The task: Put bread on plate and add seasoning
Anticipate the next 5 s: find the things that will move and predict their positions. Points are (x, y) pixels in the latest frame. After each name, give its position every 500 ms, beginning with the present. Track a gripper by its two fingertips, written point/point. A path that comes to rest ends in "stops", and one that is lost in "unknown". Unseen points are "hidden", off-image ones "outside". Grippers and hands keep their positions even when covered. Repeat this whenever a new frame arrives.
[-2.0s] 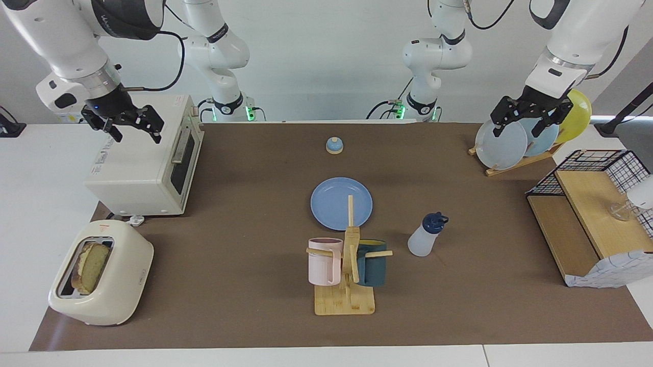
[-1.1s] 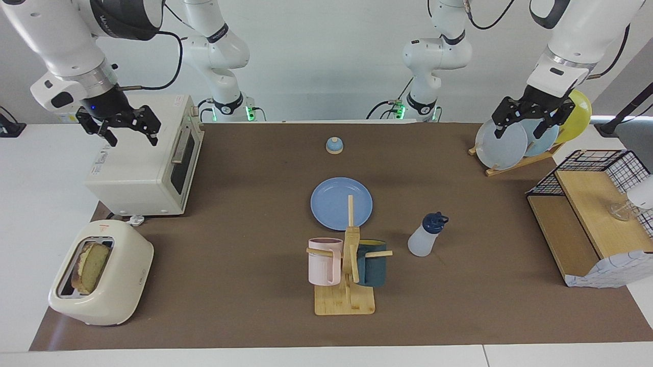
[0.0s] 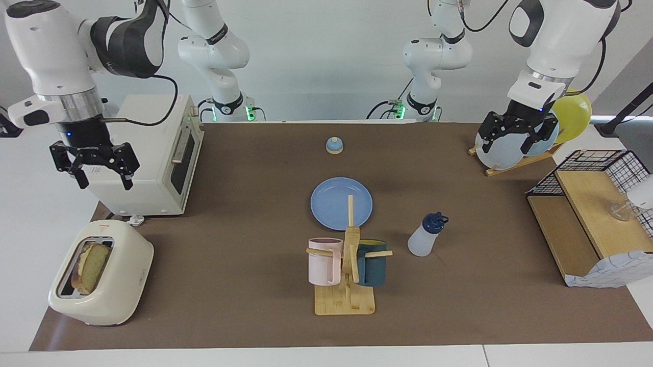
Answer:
slice of bread: (90, 269) (90, 269) (90, 269) (90, 269) (90, 269) (90, 269) (88, 269) (109, 246) (177, 209) (241, 193) (298, 188)
robot's left gripper: (489, 149)/(525, 150) (465, 162)/(499, 164) (443, 177)/(476, 179) (428, 190)/(458, 192) (411, 199)/(440, 202) (403, 210)/(431, 213) (403, 217)/(430, 220) (406, 223)/(434, 225) (411, 231)/(439, 233) (411, 237)/(440, 238) (412, 242)/(441, 242)
robot's right gripper: (86, 187)/(128, 188) (76, 205)/(117, 208) (55, 214)/(96, 217) (53, 235)/(94, 239) (65, 247)/(106, 250) (69, 255)/(100, 256) (82, 257)/(87, 257) (91, 228)/(95, 228) (174, 187)/(178, 187) (255, 176)/(258, 175) (313, 170)/(315, 170)

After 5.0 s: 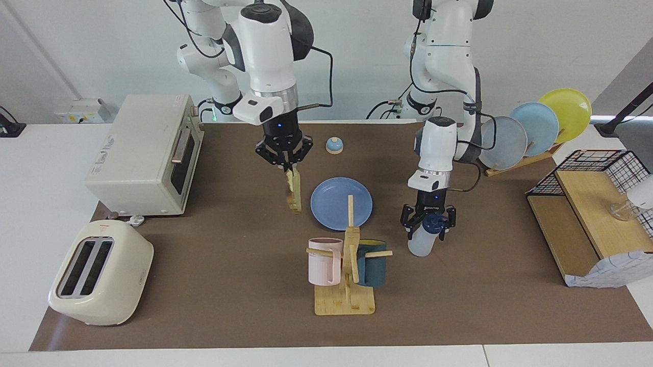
slice of bread: (294, 189) (341, 182) (345, 188) (346, 194) (348, 196) (348, 196) (347, 196) (343, 196) (338, 197) (332, 201) (331, 202)
seasoning bottle with blue cap: (425, 236) (426, 237) (427, 238) (430, 238) (440, 242) (448, 245) (457, 245) (463, 243) (473, 224) (472, 185) (468, 158)
robot's left gripper: (412, 241)/(441, 241) (413, 244)/(441, 244) (418, 247)/(439, 247) (422, 249)/(438, 248) (433, 252)/(447, 251) (440, 257)/(454, 256) (448, 254)/(463, 253) (456, 249)/(473, 249) (462, 227)/(480, 230) (462, 187)/(478, 194) (459, 159)/(472, 169)
robot's right gripper: (309, 172)/(311, 171) (338, 167)/(340, 167) (343, 177)/(345, 177) (343, 182)/(345, 182) (343, 183)/(346, 182) (345, 183)/(347, 183) (341, 184)/(344, 184) (331, 186)/(334, 186) (320, 189)/(334, 186) (312, 187)/(340, 182) (313, 187)/(342, 182)

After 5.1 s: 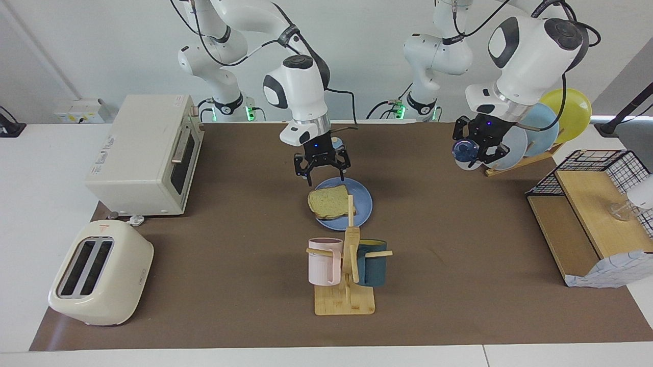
seasoning bottle with blue cap: (467, 154) (461, 145) (441, 135) (429, 129) stops
robot's left gripper: (458, 155)/(471, 165) (449, 142)/(458, 153) (428, 132)/(436, 144) (423, 133)/(430, 144) stops
robot's right gripper: (312, 185)/(342, 180) (324, 164)/(354, 160) (342, 134)/(373, 127) (353, 112)/(384, 100) (377, 109)/(402, 97) (390, 116)/(410, 107) (395, 113)/(414, 105) (402, 111)/(419, 104) stops

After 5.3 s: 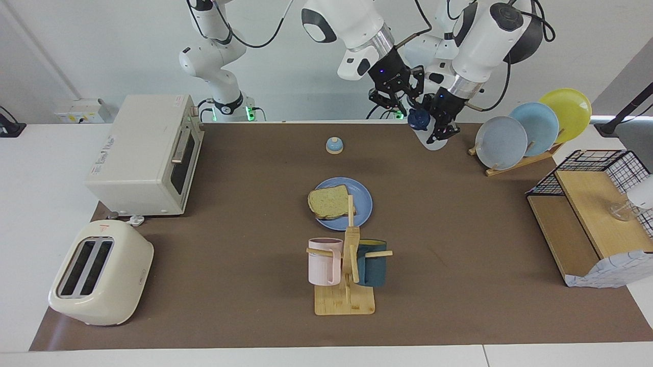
robot's right gripper: (407, 114)/(420, 109) (409, 116)/(419, 111) (409, 116)/(418, 112) (411, 115)/(417, 113) (415, 119)/(420, 118) (417, 121)/(421, 120) (416, 123)/(420, 123) (417, 124)/(421, 123) (404, 122)/(409, 121) stops

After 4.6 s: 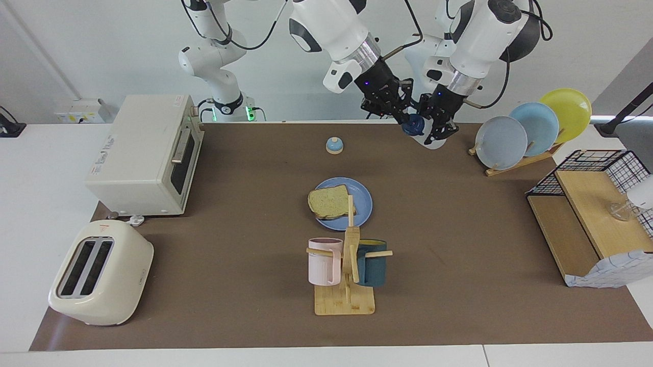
seasoning bottle with blue cap: (424, 131) (426, 131) (426, 131) (424, 131) (418, 133) (399, 139) (385, 150) (376, 154) (368, 160) (368, 164) (373, 167)
robot's left gripper: (420, 133)/(428, 143) (421, 132)/(429, 143) (420, 132)/(428, 143) (419, 132)/(427, 143) (413, 135)/(420, 145) (397, 140)/(404, 149) (389, 151)/(394, 160) (382, 156)/(386, 163) (376, 162)/(377, 169) (378, 165)/(378, 173) (383, 167)/(382, 174)
robot's right gripper: (403, 122)/(408, 121) (406, 122)/(410, 121) (408, 124)/(414, 123) (349, 142)/(379, 138) (243, 148)/(277, 148) (175, 129)/(212, 131) (145, 135)/(181, 137) (145, 132)/(180, 134) (140, 137)/(176, 140) (130, 139)/(165, 141) (127, 142)/(163, 143)

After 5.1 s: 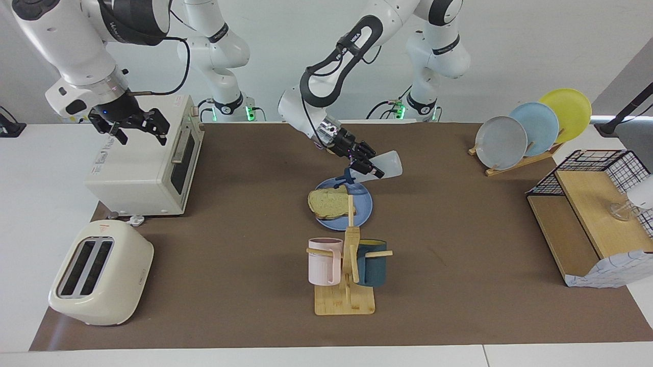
seasoning bottle with blue cap: (374, 168) (386, 174) (409, 184) (408, 185) (369, 166) (368, 162) (407, 186) (395, 185) (361, 164) (381, 175) (403, 187)
robot's left gripper: (384, 169)/(383, 176) (395, 176)/(392, 182) (425, 186)/(424, 193) (415, 188)/(414, 194) (368, 160)/(363, 166) (374, 161)/(371, 166) (423, 189)/(423, 196) (404, 185)/(402, 192) (367, 163)/(363, 168) (393, 177)/(392, 184) (418, 191)/(418, 198)

